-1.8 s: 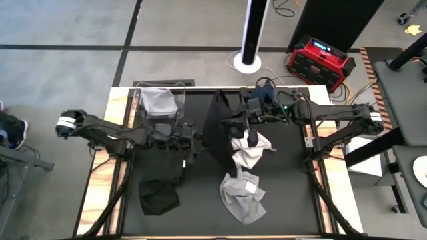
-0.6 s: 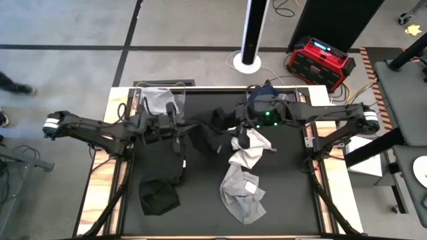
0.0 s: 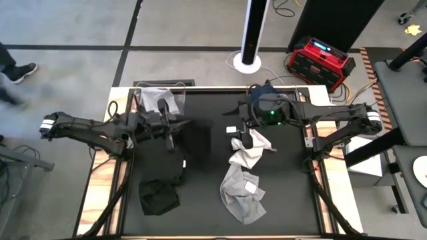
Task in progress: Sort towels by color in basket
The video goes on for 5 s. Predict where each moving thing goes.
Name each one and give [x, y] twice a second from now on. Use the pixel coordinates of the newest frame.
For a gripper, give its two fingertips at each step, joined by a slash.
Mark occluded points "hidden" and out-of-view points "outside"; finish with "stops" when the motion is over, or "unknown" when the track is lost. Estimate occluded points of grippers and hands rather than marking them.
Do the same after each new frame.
black towel: [193, 138] [197, 138] [203, 133] [209, 127] [216, 120] [234, 98] [253, 79] [279, 73] [285, 78] [285, 85] [285, 87]
left gripper: [191, 121]/[191, 122] [195, 124]/[195, 125] [193, 122]/[194, 126] [187, 116]/[189, 125] [181, 111]/[185, 125] [181, 111]/[184, 125] [180, 111]/[184, 125] [176, 108]/[181, 121] stops
right gripper: [222, 114]/[226, 134] [210, 115]/[213, 136] [208, 116]/[210, 133] [213, 117]/[214, 126] [218, 118]/[218, 120] [233, 96]/[235, 96] [251, 76]/[253, 76] [278, 66]/[280, 66] [289, 65]/[291, 66] [295, 66]/[297, 67] [294, 68]/[296, 69]

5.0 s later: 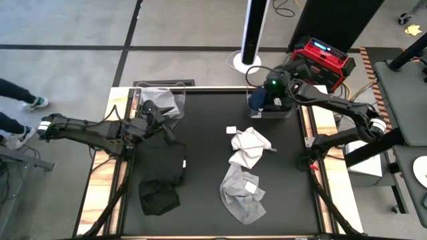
black towel: [285, 87] [283, 90] [279, 91] [277, 91] [279, 92] [281, 92] [282, 93] [281, 95] stops
right gripper: [294, 68]/[296, 69] [282, 64]/[292, 68] [276, 68]/[289, 72] [276, 74]/[288, 78] [278, 77]/[288, 80] [280, 80]/[288, 83] [280, 83]/[288, 86] [279, 85]/[286, 88] [276, 87]/[283, 89] [272, 87]/[280, 90] [271, 90]/[277, 91]

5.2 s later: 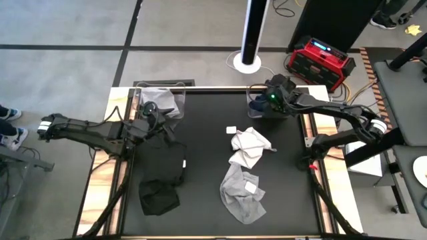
left gripper: [175, 108]/[180, 121] [175, 108]/[180, 121] [175, 108]/[180, 121] [175, 108]/[180, 121] [175, 108]/[180, 122] [175, 109]/[181, 122] [177, 116]/[184, 128] [179, 129]/[188, 141] [181, 136]/[190, 148] [181, 138]/[191, 149] [182, 139]/[192, 151]
right gripper: [270, 91]/[276, 92] [271, 93]/[276, 94] [271, 94]/[277, 95] [273, 92]/[278, 94] [273, 92]/[279, 94] [272, 92]/[278, 94] [264, 97]/[271, 96] [251, 119]/[258, 113] [246, 133]/[252, 125] [247, 136]/[253, 127] [247, 139]/[253, 129]

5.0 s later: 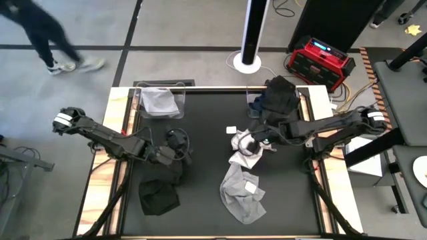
left gripper: [182, 139]/[192, 151] [180, 141]/[191, 152] [177, 139]/[189, 149] [176, 137]/[188, 147] [176, 136]/[188, 147] [177, 137]/[188, 148] [176, 141]/[185, 154] [175, 150]/[183, 164] [174, 158]/[182, 172] [175, 151]/[184, 165] [173, 148]/[185, 162]
right gripper: [247, 139]/[253, 129] [250, 146]/[255, 134] [252, 149]/[256, 137] [252, 150]/[256, 137] [252, 150]/[256, 137] [259, 153]/[262, 138] [264, 160]/[267, 142] [268, 161]/[269, 144] [270, 160]/[269, 144] [250, 158]/[253, 141] [245, 150]/[249, 141]

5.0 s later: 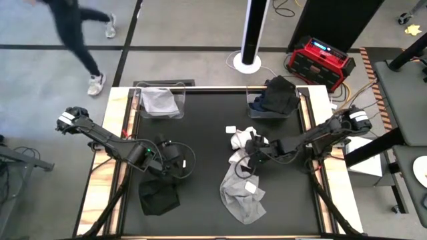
white towel: [248, 146] [242, 146] [232, 139] [225, 130] [222, 124] [222, 122] [222, 122] [224, 125] [219, 136] [202, 161] [204, 154]
left gripper: [173, 148]/[185, 162] [173, 145]/[185, 159] [180, 139]/[189, 158] [191, 135]/[196, 156] [200, 131]/[204, 151] [204, 127]/[211, 146] [206, 125]/[212, 138] [204, 131]/[205, 133] [197, 137]/[197, 139] [195, 145]/[195, 147] [197, 136]/[197, 138]
right gripper: [245, 150]/[249, 141] [242, 143]/[244, 140] [236, 132]/[237, 130] [231, 121]/[232, 119] [228, 114]/[229, 112] [228, 113]/[229, 111] [229, 113]/[230, 111] [236, 116]/[237, 114] [241, 126]/[242, 119] [235, 147]/[237, 133] [218, 155]/[222, 137]

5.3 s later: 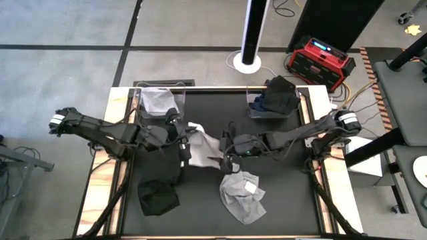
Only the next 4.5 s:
white towel: [204, 147] [203, 142] [216, 143] [214, 136] [213, 135] [216, 136] [223, 143] [224, 147] [225, 143] [224, 143]
left gripper: [197, 129]/[198, 131] [197, 129]/[198, 131] [199, 136]/[199, 138] [209, 136]/[209, 147] [214, 137]/[213, 155] [209, 135]/[208, 154] [205, 136]/[205, 154] [209, 137]/[212, 153] [214, 138]/[216, 153] [218, 139]/[220, 154]
right gripper: [208, 158]/[214, 140] [207, 146]/[208, 142] [223, 129]/[223, 127] [220, 123]/[220, 121] [218, 121]/[219, 119] [221, 123]/[221, 121] [227, 128]/[227, 126] stops

